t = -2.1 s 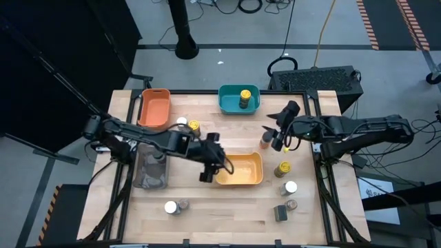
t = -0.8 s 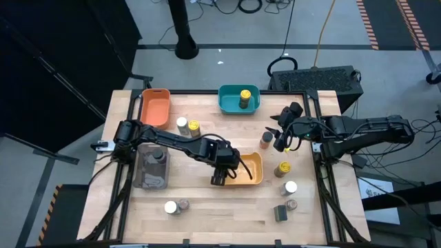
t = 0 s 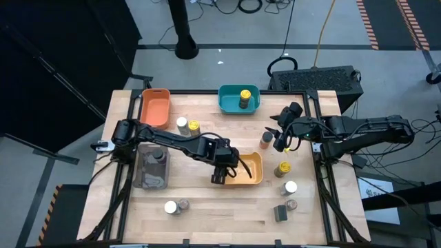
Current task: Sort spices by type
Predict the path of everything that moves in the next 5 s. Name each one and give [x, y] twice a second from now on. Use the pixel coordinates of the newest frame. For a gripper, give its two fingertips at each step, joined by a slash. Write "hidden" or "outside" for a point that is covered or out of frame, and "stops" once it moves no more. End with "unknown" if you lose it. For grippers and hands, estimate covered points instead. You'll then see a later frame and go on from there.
robot's left gripper: [230, 158]/[228, 169] [224, 148]/[224, 160] [206, 154]/[208, 166] [189, 146]/[193, 158] [169, 126]/[177, 136] [164, 115]/[173, 125] [164, 113]/[173, 122] [166, 115]/[175, 124] [167, 116]/[175, 125] [168, 117]/[177, 126] [197, 146]/[199, 158]
robot's right gripper: [265, 127]/[270, 118] [265, 127]/[269, 118] [262, 129]/[267, 121] [264, 123]/[271, 117] [266, 136]/[274, 129] [263, 136]/[275, 130] [261, 136]/[272, 130] [262, 136]/[274, 129] [260, 141]/[272, 135] [260, 131]/[267, 127] [233, 133]/[237, 126]

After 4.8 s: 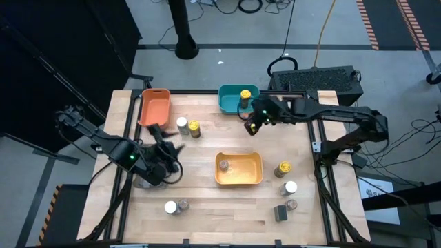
orange spice bottle with black cap: hidden [220, 140] [220, 140] [221, 143] [221, 143] [220, 153] [217, 162] [216, 162] [220, 158] [227, 151] [232, 145]
robot's left gripper: [182, 135]/[187, 146] [212, 145]/[213, 158] [217, 133]/[220, 145] [219, 134]/[222, 147] [220, 138]/[221, 146] [226, 153]/[226, 161] [223, 159]/[223, 167] [223, 158]/[223, 167] [222, 150]/[223, 167] [211, 139]/[215, 157] [227, 138]/[231, 156]
robot's right gripper: [246, 119]/[251, 114] [223, 144]/[227, 135] [221, 144]/[225, 136] [219, 147]/[222, 138] [221, 148]/[226, 135] [236, 155]/[240, 140] [236, 169]/[237, 153] [215, 169]/[216, 152] [213, 164]/[213, 157] [230, 147]/[232, 141] [229, 145]/[233, 139]

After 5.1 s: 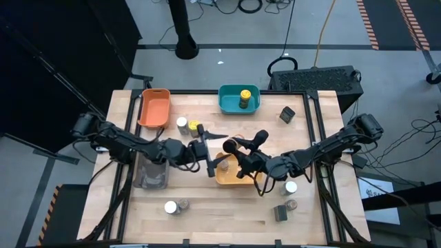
orange spice bottle with black cap: [233, 144] [233, 144] [229, 145] [212, 149] [185, 164] hidden hidden [155, 172] stops
robot's left gripper: [229, 136]/[233, 154] [234, 138]/[238, 153] [231, 140]/[235, 151] [212, 140]/[218, 151] [180, 153]/[184, 164] [157, 168]/[158, 178] [157, 161]/[160, 171] stops
robot's right gripper: [230, 145]/[233, 139] [229, 145]/[233, 139] [227, 149]/[232, 140] [229, 149]/[237, 135] [238, 143]/[246, 129] [234, 142]/[241, 127] stops

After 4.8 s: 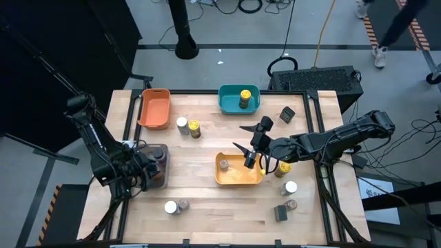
robot's left gripper: [156, 163]/[160, 172] [156, 163]/[160, 174] [148, 166]/[153, 178] [140, 166]/[144, 175] [151, 169]/[151, 170] [146, 166]/[147, 167] [163, 158]/[163, 159] [185, 169]/[185, 169] [196, 146]/[196, 146] [193, 131]/[193, 131] [192, 130]/[193, 131]
robot's right gripper: [233, 142]/[240, 128] [233, 142]/[239, 128] [233, 142]/[239, 128] [233, 142]/[239, 128] [233, 142]/[239, 128] [233, 142]/[240, 128] [234, 138]/[242, 125] [245, 121]/[254, 113] [261, 130]/[270, 123] [288, 154]/[296, 148] [296, 170]/[306, 164]

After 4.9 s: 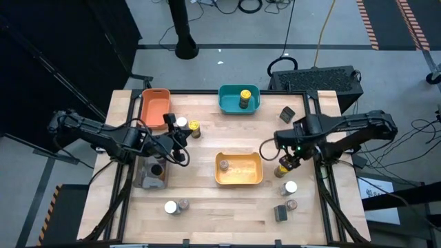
spice bottle with white cap: [289, 188] [289, 188] [289, 188] [289, 188] [286, 189] [279, 188] [255, 191] hidden hidden hidden hidden
robot's left gripper: [193, 130]/[193, 131] [192, 130]/[193, 131] [193, 130]/[193, 131] [193, 130]/[193, 131] [193, 130]/[193, 131] [195, 130]/[195, 131] [199, 135]/[199, 137] [199, 136]/[200, 137] [201, 141]/[201, 142] stops
robot's right gripper: [295, 167]/[304, 161] [295, 185]/[307, 178] [284, 190]/[297, 185] [284, 189]/[298, 185] [279, 193]/[290, 189] [275, 191]/[282, 187] [256, 192]/[261, 187] [257, 192]/[259, 184] [259, 197]/[259, 188] [259, 197]/[259, 186] [260, 192]/[260, 180]

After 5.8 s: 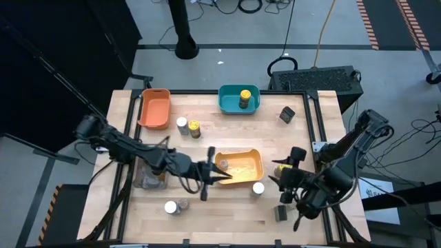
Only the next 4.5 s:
robot's left gripper: [233, 177]/[233, 179] [244, 183]/[244, 184] [243, 189]/[241, 194] [221, 187]/[221, 187] [219, 182]/[219, 182] [218, 176]/[218, 176] [216, 188]/[216, 188] [247, 186]/[246, 189] [259, 187]/[256, 198] [261, 179]/[257, 194]
robot's right gripper: [269, 174]/[272, 161] [271, 163]/[276, 150] [267, 168]/[272, 155] [267, 168]/[273, 155] [267, 168]/[273, 155] [267, 168]/[273, 155] [267, 168]/[273, 155] [267, 168]/[273, 155] [271, 161]/[278, 148] [271, 161]/[278, 149]

